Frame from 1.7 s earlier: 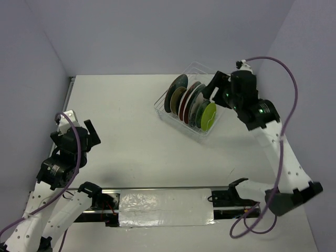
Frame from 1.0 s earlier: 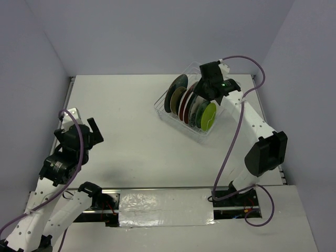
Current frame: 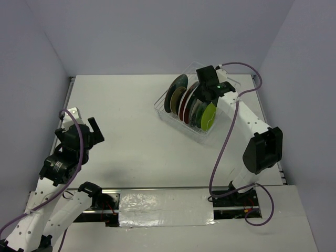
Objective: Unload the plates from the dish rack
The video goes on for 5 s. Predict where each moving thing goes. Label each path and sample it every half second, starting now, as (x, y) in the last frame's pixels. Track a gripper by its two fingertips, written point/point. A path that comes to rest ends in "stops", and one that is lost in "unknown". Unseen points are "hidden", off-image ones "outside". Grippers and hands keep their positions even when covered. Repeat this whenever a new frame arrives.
white plate with dark floral rim: (200, 107) (202, 98) (174, 84) (158, 102) (148, 112) (128, 109) (119, 118) (125, 100) stops
robot's left gripper: (77, 136)/(97, 129) (77, 136)/(97, 129) (80, 113)/(100, 105) (107, 115)/(123, 107) (126, 117)/(128, 115) (118, 116)/(118, 116) (104, 120)/(104, 120) (112, 104)/(113, 103) (105, 116)/(113, 104) (79, 106)/(94, 95) (89, 129)/(106, 122)
robot's right gripper: (197, 95)/(198, 96) (201, 86)/(202, 87) (175, 83)/(176, 82) (156, 127)/(156, 126) (142, 133)/(142, 131) (141, 137)/(147, 117) (198, 91)/(222, 85) (190, 101)/(210, 98) (185, 91)/(203, 96) (191, 92)/(201, 97) (193, 91)/(199, 95)

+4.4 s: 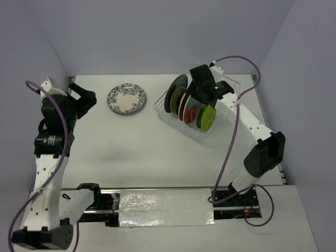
red plate with teal flower: (195, 104) (195, 104) (195, 104) (195, 104) (196, 98) (162, 111) (147, 117) (136, 118) (127, 117) (123, 109) (124, 101)
robot's left gripper: (79, 105)/(94, 93) (89, 130)/(106, 123) (89, 129)/(106, 122) (89, 129)/(106, 122) (87, 125)/(104, 118) (95, 101)/(107, 91) (109, 120)/(119, 110) (117, 121)/(119, 118) (112, 119)/(113, 118) (107, 107)/(108, 106) (111, 101)/(111, 101)
robot's right gripper: (191, 92)/(201, 97) (193, 90)/(200, 95) (192, 92)/(196, 95) (193, 93)/(194, 94) (196, 87)/(197, 87) (162, 121)/(163, 120) (149, 137)/(149, 136) (130, 137)/(130, 136) (144, 141)/(151, 120) (187, 131)/(206, 113) (184, 141)/(202, 123)

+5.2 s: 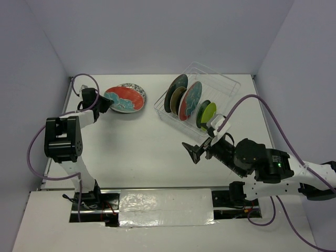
red plate with teal flower: (190, 101) (190, 101) (190, 101) (190, 101) (190, 101) (190, 101) (190, 101) (190, 101) (190, 99) (191, 94) (159, 128)
robot's left gripper: (111, 102)/(112, 101) (109, 103)/(115, 91) (110, 103)/(119, 91) (106, 100)/(116, 89) (96, 98)/(109, 88) (84, 123)/(102, 116) (89, 133)/(107, 128) (89, 133)/(107, 127) (89, 133)/(107, 127) (86, 124)/(104, 117) (102, 106)/(114, 96)
robot's right gripper: (181, 142)/(199, 124) (177, 137)/(197, 123) (177, 139)/(197, 128) (172, 144)/(191, 132) (179, 122)/(199, 120) (184, 83)/(197, 89) (186, 85)/(192, 88) (188, 87)/(189, 88) (192, 92)/(193, 93) (195, 76)/(196, 77) (161, 139)/(161, 138)

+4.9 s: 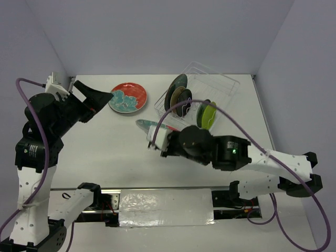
red plate with teal flower: (160, 129) (152, 122) (147, 123) (143, 125) (129, 122) (117, 106) (123, 99) (126, 96) stops
robot's left gripper: (100, 104)/(112, 93) (114, 130)/(126, 120) (119, 127)/(126, 120) (123, 123)/(123, 123) (107, 124)/(107, 124) (101, 110)/(101, 110) (108, 101)/(108, 101) (111, 100)/(111, 99) (111, 99)/(115, 89) (108, 99)/(117, 87) (110, 105)/(120, 94)
robot's right gripper: (160, 135)/(161, 134) (148, 139)/(148, 138) (141, 139)/(141, 138) (137, 145)/(137, 144) (151, 146)/(163, 124) (177, 139)/(195, 120) (179, 148)/(196, 129) (176, 156)/(191, 137) (173, 148)/(191, 136) (171, 150)/(188, 138) (171, 151)/(188, 140)

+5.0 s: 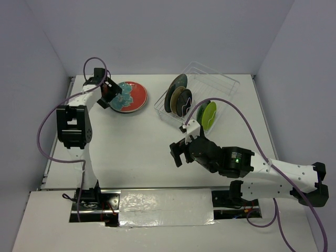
large dark teal plate: (176, 93) (176, 93) (176, 93) (176, 93) (176, 93) (176, 94) (172, 91) (162, 84) (152, 109) (144, 124) (131, 113)
robot's left gripper: (110, 105)/(120, 94) (109, 105)/(120, 94) (89, 107)/(105, 97) (89, 132)/(107, 127) (89, 131)/(107, 126) (89, 131)/(107, 126) (89, 131)/(107, 126) (78, 110)/(95, 100) (112, 126)/(123, 117) (123, 127)/(124, 126) (117, 121)/(117, 121)
robot's right gripper: (171, 151)/(188, 140) (173, 142)/(192, 134) (165, 85)/(183, 92) (169, 85)/(183, 93) (171, 85)/(176, 88) (173, 88)/(174, 88) (170, 82)/(171, 83) (151, 89)/(153, 88) (158, 141)/(158, 140) (142, 140)/(142, 139) (153, 140)/(163, 120)

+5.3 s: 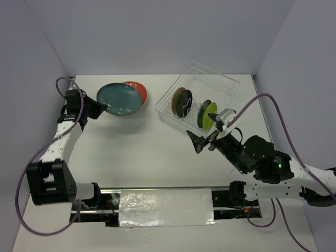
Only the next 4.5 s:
large dark teal plate: (119, 99) (126, 92) (127, 94) stops
robot's left gripper: (106, 106)/(106, 106) (113, 98)/(113, 98) (113, 102)/(118, 91) (112, 103)/(120, 91) (114, 106)/(122, 94) (112, 106)/(122, 94) (96, 109)/(107, 97) (89, 129)/(106, 123) (95, 135)/(113, 130) (95, 134)/(113, 130)
robot's right gripper: (185, 130)/(205, 114) (192, 142)/(210, 127) (187, 145)/(204, 129) (180, 144)/(198, 131) (175, 147)/(192, 135) (171, 153)/(186, 140) (175, 141)/(193, 134) (204, 107)/(216, 113) (205, 104)/(213, 108) (206, 106)/(212, 109)

